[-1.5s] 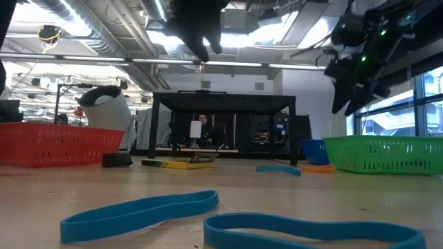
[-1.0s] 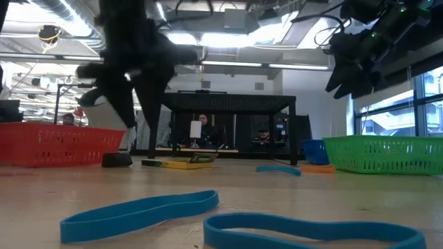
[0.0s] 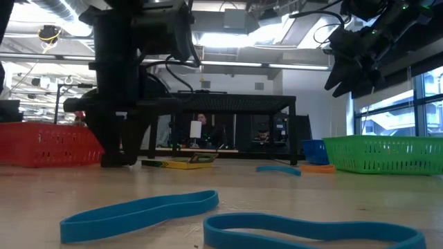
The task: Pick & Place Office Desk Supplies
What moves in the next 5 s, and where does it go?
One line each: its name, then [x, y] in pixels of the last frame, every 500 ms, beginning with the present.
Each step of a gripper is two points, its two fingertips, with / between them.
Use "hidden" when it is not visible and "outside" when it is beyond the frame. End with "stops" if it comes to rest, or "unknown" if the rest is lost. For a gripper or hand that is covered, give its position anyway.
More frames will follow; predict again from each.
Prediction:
large black binder clip: [117, 160] [174, 105] [230, 51] [277, 7] [284, 7] [290, 6] [296, 20] [309, 54] [326, 92] [338, 131] hidden
robot's left gripper: [118, 162]/[132, 165] [133, 158]/[133, 158] [272, 53]/[272, 53] [305, 3]/[305, 3] outside outside outside [286, 5]/[295, 0] [260, 32]/[274, 26] [226, 50]/[239, 43] [128, 68]/[144, 59]
robot's right gripper: [326, 90]/[334, 96] [326, 89]/[334, 96] [328, 24]/[318, 44] outside outside/[293, 15] outside/[288, 7] outside [290, 25]/[290, 25] [322, 90]/[322, 90] [331, 135]/[331, 135] [327, 136]/[337, 137]

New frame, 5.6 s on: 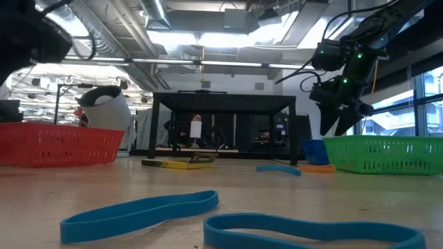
small black binder clip: hidden hidden hidden [102, 92] [247, 32] [280, 4] hidden hidden [294, 21] [317, 68] hidden
robot's left gripper: outside outside outside [117, 58]/[117, 58] [268, 19]/[268, 18] outside outside outside outside [260, 31]/[270, 27] [254, 42]/[264, 37]
robot's right gripper: [322, 135]/[336, 137] [321, 134]/[335, 137] [321, 134]/[335, 137] [315, 93]/[323, 101] [309, 14]/[306, 36] outside outside outside outside [293, 54]/[293, 55] [332, 128]/[333, 129]

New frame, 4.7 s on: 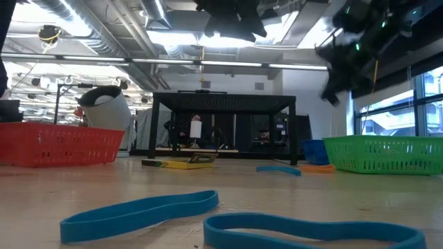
robot's left gripper: [256, 39]/[266, 35] [242, 51]/[252, 46] [187, 74]/[196, 70] [16, 86]/[10, 80] outside outside outside outside outside outside [135, 67]/[135, 66]
robot's right gripper: [320, 96]/[320, 97] [333, 136]/[335, 136] [326, 134]/[338, 136] [323, 113]/[336, 117] [319, 104]/[331, 110] [316, 103]/[329, 109] [313, 100]/[325, 107] [310, 97]/[322, 105] [310, 97]/[322, 105] [309, 96]/[321, 104] [284, 53]/[288, 70]

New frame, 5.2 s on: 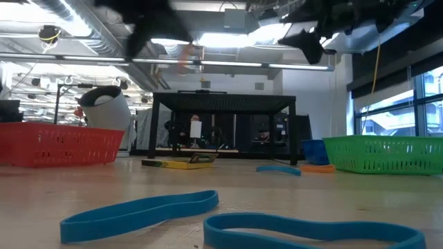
orange rubber band: [185, 59] [240, 17] [261, 7] [264, 8] [264, 11] [286, 43] [313, 82] [327, 118] [335, 133] hidden hidden
robot's left gripper: [195, 41]/[195, 41] outside outside outside outside [259, 26]/[266, 14] [249, 38]/[258, 26] [236, 45]/[246, 34] [201, 82]/[210, 70] [177, 100]/[179, 88] [182, 133]/[176, 109]
robot's right gripper: [280, 24]/[279, 44] outside/[267, 4] outside/[260, 12] [262, 2]/[261, 11] [261, 7]/[261, 7] [268, 48]/[268, 48] [302, 79]/[302, 79] [328, 122]/[328, 122] [329, 133]/[335, 135] [322, 117]/[337, 124] [317, 105]/[329, 112]

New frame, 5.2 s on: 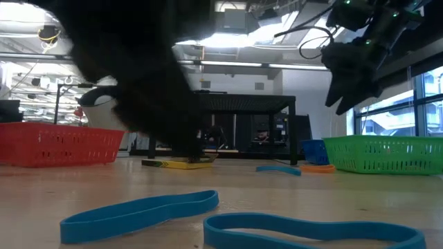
blue rubber band: [139, 216] [139, 216] [136, 205] [147, 203] [186, 197] [190, 193] [183, 186] [190, 187] [199, 188] [209, 179] [228, 116]
robot's left gripper: [198, 157]/[197, 131] [174, 206]/[165, 212] [153, 227]/[140, 241] [171, 215]/[171, 215] [233, 167]/[233, 167] [186, 159]/[178, 154] [181, 180]/[165, 190] [194, 183]/[176, 195] [203, 199]/[178, 211] [185, 214]/[183, 215] [249, 102]/[249, 102]
robot's right gripper: [327, 106]/[337, 114] [345, 109]/[354, 116] [346, 106]/[355, 113] [347, 106]/[356, 114] [347, 106]/[356, 113] [348, 104]/[356, 114] [341, 101]/[350, 111] [341, 101]/[350, 111] [341, 101]/[350, 111] [340, 101]/[350, 111] [326, 86]/[334, 100]

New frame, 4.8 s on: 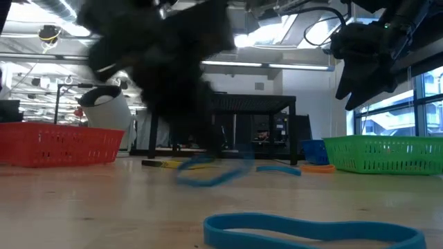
blue rubber band: [215, 168] [248, 37] [255, 29] [262, 20] [269, 12] [287, 31] [302, 46] hidden hidden hidden hidden
robot's left gripper: [222, 159]/[222, 159] [261, 34]/[261, 34] [270, 3]/[271, 3] outside outside outside [258, 24]/[267, 19] [257, 38]/[266, 31] [252, 59]/[261, 52] [249, 84]/[255, 78] [268, 143]/[271, 143]
robot's right gripper: [339, 100]/[348, 110] [304, 21]/[298, 49] outside/[281, 13] outside/[278, 14] [278, 1]/[278, 9] [278, 6]/[278, 7] [309, 51]/[309, 51] [339, 119]/[339, 119] [335, 125]/[342, 126] [327, 124]/[347, 128] [324, 111]/[342, 119]

